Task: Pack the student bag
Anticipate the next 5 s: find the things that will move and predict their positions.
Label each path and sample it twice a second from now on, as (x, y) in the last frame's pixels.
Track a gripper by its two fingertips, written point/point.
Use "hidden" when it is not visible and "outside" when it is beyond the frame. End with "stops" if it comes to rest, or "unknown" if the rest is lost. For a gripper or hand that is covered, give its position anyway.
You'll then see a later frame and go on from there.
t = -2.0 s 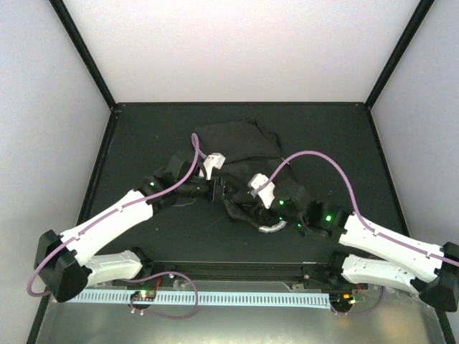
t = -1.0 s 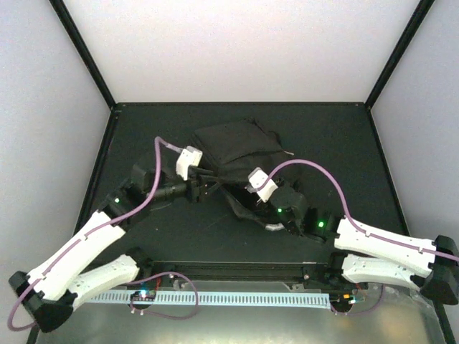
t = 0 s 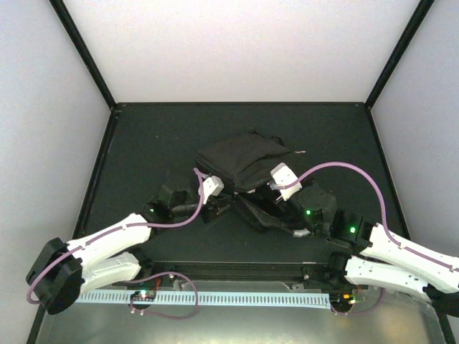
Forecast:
black backpack: (258, 179) (259, 179) (259, 179) (258, 180) (257, 182) (255, 188) (254, 190) (254, 192) stops
left gripper: (234, 198)/(233, 202) (236, 198)/(235, 203) (237, 198)/(236, 203) (236, 199)/(235, 204) (235, 202)/(234, 205) (230, 209)/(230, 213) (232, 214)/(231, 218) (231, 221)/(231, 224) (230, 229)/(229, 232) (241, 239)/(241, 242) (264, 243)/(263, 247)
right gripper: (266, 194)/(268, 190) (267, 195)/(269, 191) (269, 195)/(271, 191) (267, 195)/(269, 191) (264, 195)/(266, 191) (260, 220)/(263, 208) (251, 220)/(258, 207) (235, 206)/(240, 199) (225, 203)/(229, 200) (220, 195)/(224, 193) (223, 191)/(226, 188)

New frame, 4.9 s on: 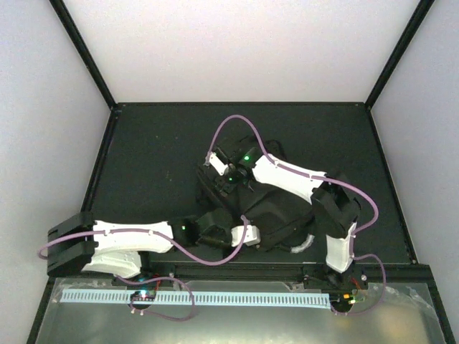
black backpack: (255, 194) (260, 190) (258, 159) (257, 156) (256, 156) (256, 156) (256, 156) (256, 156) (256, 156) (255, 156) (251, 157)
left gripper: (263, 244)/(262, 248) (271, 234)/(270, 238) (265, 185)/(261, 198) (260, 189)/(257, 197) (244, 191)/(239, 198) (227, 175)/(225, 182) (231, 171)/(229, 176) (235, 169)/(235, 173) (235, 169)/(234, 174) (232, 170)/(230, 174) (222, 172)/(221, 176)
right gripper: (218, 191)/(222, 189) (253, 189)/(252, 180) (276, 193)/(275, 183) (273, 204)/(273, 199) (268, 208)/(270, 204) (261, 224)/(263, 215) (254, 207)/(258, 201) (251, 202)/(256, 197) (254, 202)/(258, 197) (264, 206)/(268, 202) (262, 209)/(264, 204)

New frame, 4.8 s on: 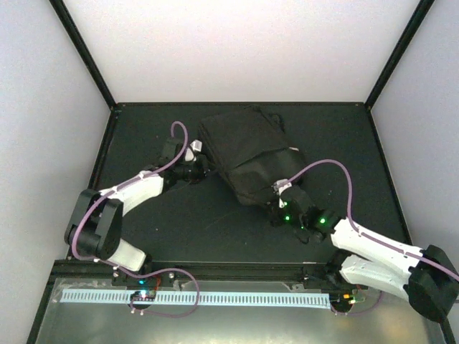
black backpack: (252, 156) (249, 158) (247, 159) (246, 160) (244, 159) (241, 157) (234, 155) (227, 158) (225, 162) stops
left gripper: (217, 168)/(216, 172) (231, 181)/(230, 184) (236, 199)/(236, 204) (242, 203)/(241, 207) (244, 201)/(242, 205) (244, 199)/(242, 202) (222, 193)/(221, 197) (220, 196)/(219, 200) (246, 205)/(244, 211) (249, 203)/(248, 209) (246, 202)/(245, 206)
right gripper: (265, 208)/(268, 204) (256, 210)/(257, 206) (251, 210)/(252, 206) (250, 210)/(252, 206) (253, 207)/(254, 203) (256, 203)/(257, 199) (264, 191)/(265, 187) (259, 192)/(260, 188) (255, 199)/(256, 194) (255, 199)/(256, 195) (253, 201)/(253, 196)

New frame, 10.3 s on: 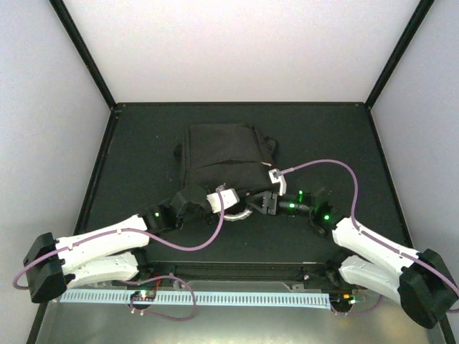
black backpack: (226, 163) (226, 163) (225, 163) (218, 163) (209, 164) (204, 164) (205, 163) (212, 165) (213, 170) (207, 172) (201, 173)
left gripper: (237, 199)/(237, 204) (237, 199)/(237, 204) (235, 199)/(234, 203) (222, 199)/(222, 203) (205, 200)/(205, 203) (196, 199)/(197, 203) (196, 197)/(197, 201) (218, 194)/(218, 199) (245, 195)/(245, 201) (235, 201)/(235, 206) (215, 207)/(214, 212)
right gripper: (246, 202)/(246, 199) (248, 202)/(248, 198) (253, 200)/(253, 195) (256, 195)/(256, 191) (251, 193)/(252, 189) (247, 189)/(248, 186) (249, 184)/(249, 180) (258, 186)/(259, 182) (259, 191)/(260, 188) (257, 190)/(258, 187) (255, 187)/(256, 183)

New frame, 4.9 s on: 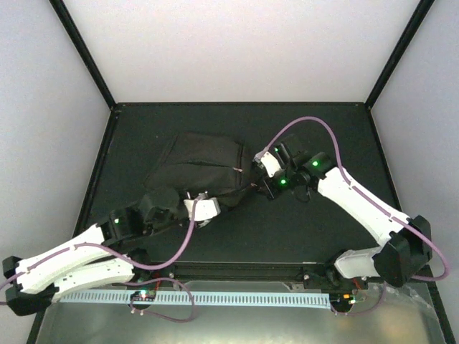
black backpack: (201, 173) (199, 173) (201, 174) (211, 178) (220, 169) (226, 164) stops
left gripper: (215, 207)/(214, 211) (211, 209)/(210, 214) (214, 210)/(213, 215) (240, 216)/(238, 221) (260, 194)/(259, 199) (272, 177)/(271, 183) (241, 165)/(243, 181) (184, 164)/(194, 181) (144, 165)/(176, 171) (134, 163)/(171, 166) (134, 161)/(171, 164)
right gripper: (255, 187)/(256, 183) (252, 184)/(252, 181) (255, 181)/(254, 174) (280, 191)/(276, 176) (290, 190)/(287, 171) (299, 189)/(297, 167) (303, 191)/(304, 166) (306, 187)/(316, 169) (316, 168)/(347, 173) (316, 159)/(354, 170) (313, 155)/(352, 164)

